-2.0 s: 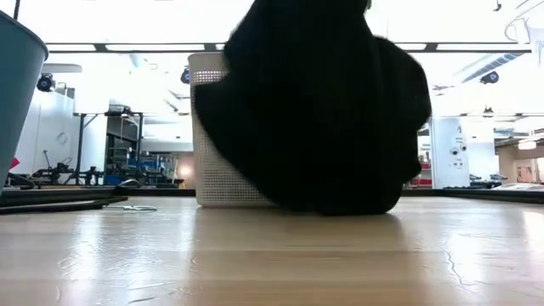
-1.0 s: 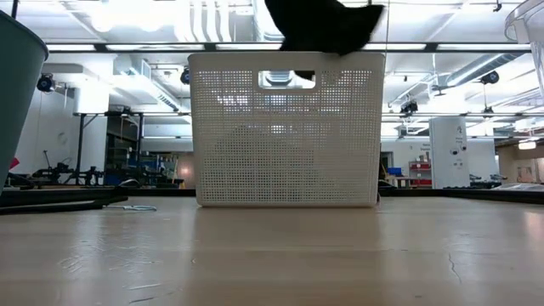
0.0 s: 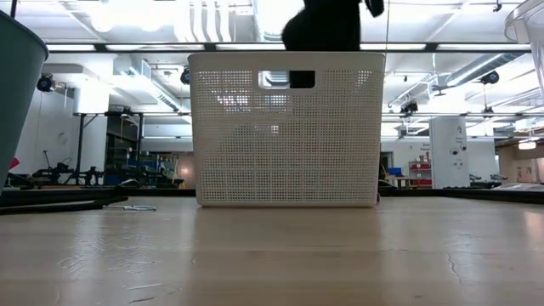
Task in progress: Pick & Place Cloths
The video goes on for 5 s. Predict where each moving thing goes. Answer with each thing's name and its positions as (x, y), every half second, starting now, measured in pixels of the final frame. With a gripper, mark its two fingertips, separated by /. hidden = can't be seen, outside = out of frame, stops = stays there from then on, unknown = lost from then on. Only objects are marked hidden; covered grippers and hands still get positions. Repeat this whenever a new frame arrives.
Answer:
black cloth: (321, 78) (304, 107) (293, 127) (291, 132) (291, 132) (291, 132) (287, 131) (280, 131) (270, 130) stops
white perforated basket: (287, 128) (287, 128) (287, 128) (287, 128) (287, 128) (287, 128) (283, 128) (275, 128) (264, 128) stops
robot's right gripper: outside (286, 47)/(288, 52) (285, 20)/(289, 42) (350, 16)/(362, 32) (375, 78)/(389, 94) (381, 142)/(401, 155) (369, 178)/(392, 190) (355, 177)/(374, 188) (358, 192)/(377, 201) (378, 201)/(381, 202) (367, 163)/(367, 163)

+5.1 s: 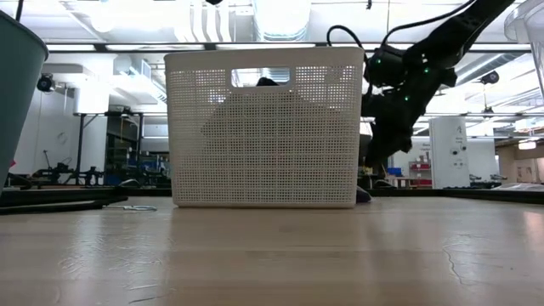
gray sock: (352, 196) (352, 196) (353, 195) (359, 187) (373, 125) (356, 31) (309, 3) hidden hidden hidden hidden
robot's right gripper: (365, 162)/(365, 163) (356, 194)/(362, 195) (357, 198)/(361, 199) (365, 179)/(365, 180) (386, 81)/(386, 81) outside outside outside outside outside outside

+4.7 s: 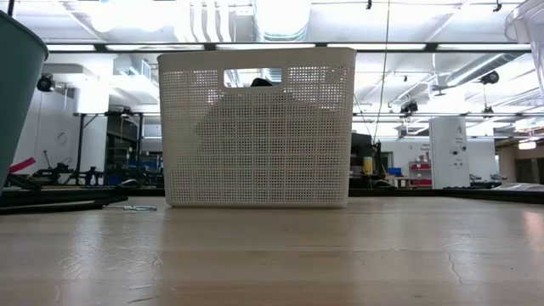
robot's left gripper: outside outside outside outside outside outside (170, 5)/(169, 4) (152, 23)/(151, 22) (141, 38)/(141, 37) (140, 43)/(139, 42) (140, 43)/(139, 42)
robot's right gripper: outside outside outside outside outside (360, 9)/(360, 9) (380, 40)/(380, 40) (393, 49)/(393, 49) (407, 61)/(407, 61) (411, 84)/(411, 84) (411, 85)/(411, 85)

